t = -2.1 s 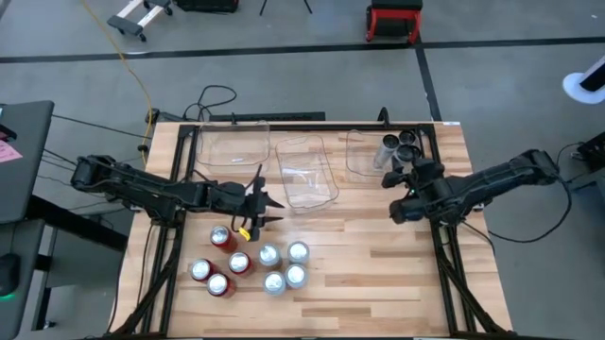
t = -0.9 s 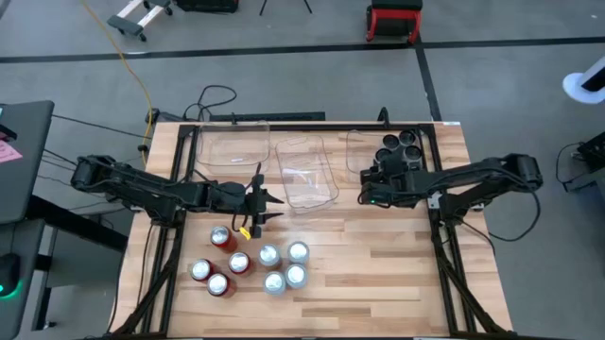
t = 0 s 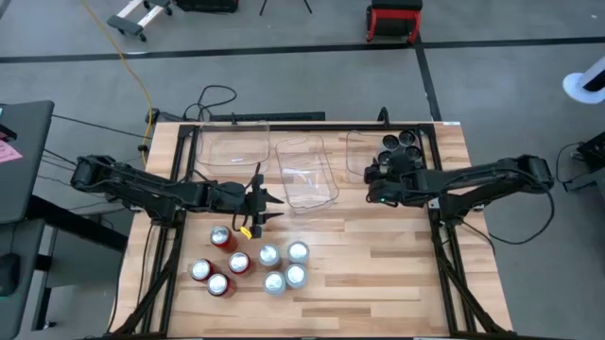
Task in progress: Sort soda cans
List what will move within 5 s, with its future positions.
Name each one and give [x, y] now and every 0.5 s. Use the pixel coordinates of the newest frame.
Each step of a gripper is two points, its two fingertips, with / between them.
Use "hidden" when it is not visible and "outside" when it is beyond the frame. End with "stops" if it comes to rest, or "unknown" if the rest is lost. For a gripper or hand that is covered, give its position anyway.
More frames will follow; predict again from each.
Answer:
clear plastic bin: [306, 173] [306, 173] [306, 173] [306, 173] [306, 173] [306, 174] [307, 177] [309, 183] [308, 188] stops
robot's left gripper: [284, 204]/[284, 214] [284, 201]/[285, 211] [290, 192]/[291, 202] [300, 204]/[300, 216] [308, 200]/[309, 213] [306, 205]/[306, 215] [301, 216]/[301, 217] [299, 221]/[299, 222] [299, 219]/[299, 221] [289, 209]/[288, 219] [262, 235]/[257, 252]
robot's right gripper: [373, 158]/[395, 156] [380, 157]/[401, 153] [369, 177]/[385, 165] [349, 202]/[359, 185] [352, 203]/[355, 196] stops

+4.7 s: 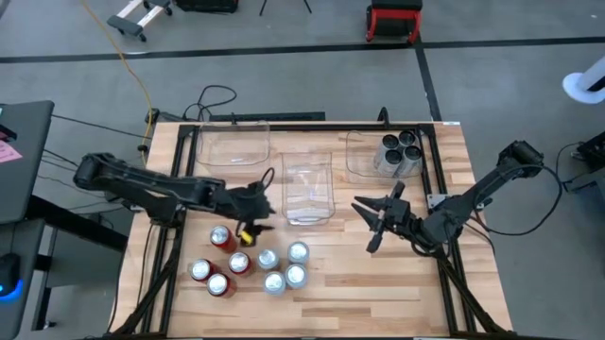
clear plastic bin: [308, 188] [308, 188] [308, 188] [308, 188] [308, 188] [308, 188] [308, 188] [309, 185] [311, 178] [313, 171] [312, 172]
silver and orange can: [268, 259] [268, 259] [267, 259] [264, 260] [263, 260] [264, 259] [267, 258] [274, 239] [287, 198] [301, 157] [301, 158]
robot's left gripper: [273, 215]/[272, 230] [265, 239]/[259, 258] [270, 245]/[262, 267] [274, 236]/[266, 259] [268, 245]/[258, 268] [269, 247]/[261, 269] [271, 246]/[263, 267] [275, 231]/[270, 251] [288, 183]/[288, 204] [299, 144]/[302, 162] [309, 139]/[313, 154]

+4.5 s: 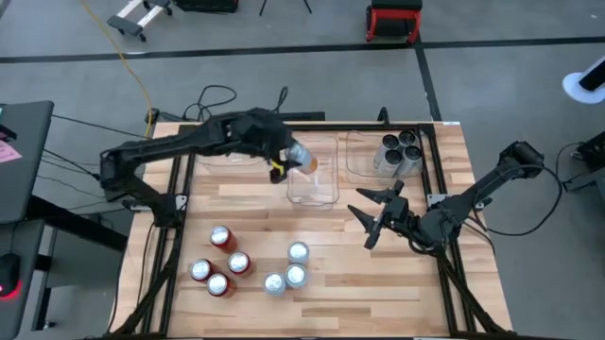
robot's left gripper: [299, 144]/[302, 162] [309, 139]/[313, 154] [299, 148]/[303, 162] [300, 153]/[303, 170] [302, 146]/[306, 166] [289, 140]/[292, 163] [287, 190]/[281, 214] [287, 224]/[278, 249] [296, 242]/[282, 265] [305, 243]/[290, 263] [308, 248]/[292, 267]
robot's right gripper: [348, 205]/[357, 189] [348, 205]/[357, 189] [348, 206]/[357, 190] [348, 208]/[357, 192] [348, 208]/[357, 192] [348, 208]/[357, 192] [350, 212]/[358, 196] [351, 215]/[358, 198] [345, 223]/[350, 206] stops

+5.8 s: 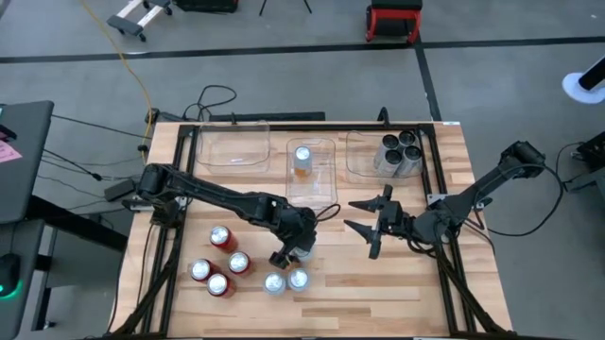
silver and orange can: [303, 250] [306, 239] [311, 211] [318, 167] [322, 151] [321, 154] [319, 156] [316, 161] stops
robot's left gripper: [311, 241]/[300, 262] [313, 236]/[305, 253] [317, 207]/[313, 227] [314, 149]/[317, 168] [322, 140]/[325, 157] [320, 145]/[322, 161] [318, 144]/[321, 163] [316, 144]/[320, 163] [317, 152]/[318, 172] [313, 173]/[312, 196] [286, 181]/[287, 207]

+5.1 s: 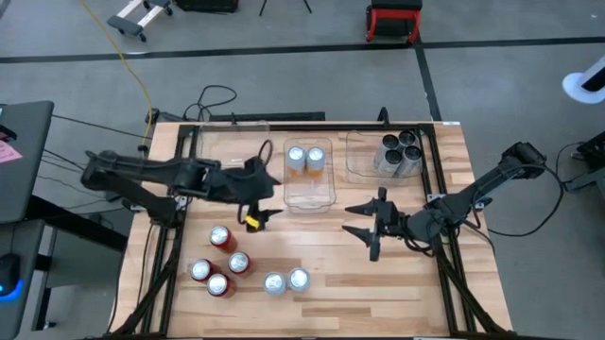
robot's left gripper: [280, 185]/[282, 210] [237, 197]/[244, 216] [217, 209]/[223, 227] [225, 209]/[229, 229] [266, 227]/[262, 250] [267, 230]/[264, 253] stops
robot's right gripper: [342, 227]/[346, 209] [341, 223]/[345, 206] [341, 225]/[345, 209] [341, 225]/[345, 209] [333, 239]/[335, 221] [310, 262]/[309, 244] [297, 279]/[296, 260] [302, 291]/[300, 266] [301, 293]/[299, 265] [294, 296]/[292, 269] [292, 289]/[292, 269]

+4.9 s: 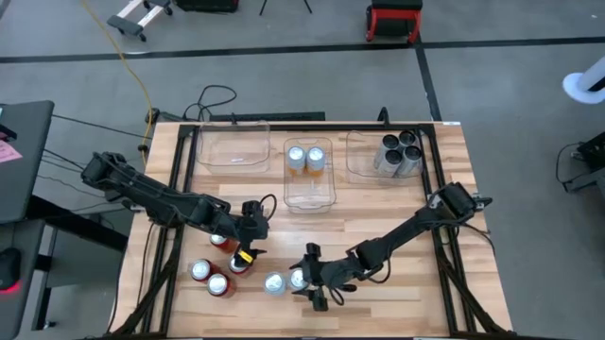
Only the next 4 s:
silver and orange can: [299, 280] [299, 269] [303, 204] [299, 184] stops
robot's left gripper: [269, 229]/[266, 252] [266, 215]/[268, 238] [264, 213]/[266, 236] [262, 213]/[264, 235] [261, 213]/[264, 235] [262, 213]/[265, 235] [262, 214]/[266, 235] [262, 215]/[265, 237] [265, 218]/[267, 240]
robot's right gripper: [292, 292]/[291, 271] [291, 281]/[291, 261] [293, 216]/[299, 196] [289, 188]/[297, 173] [285, 190]/[293, 176] [286, 185]/[295, 169] [283, 183]/[293, 165] [285, 177]/[295, 156] [290, 220]/[295, 195]

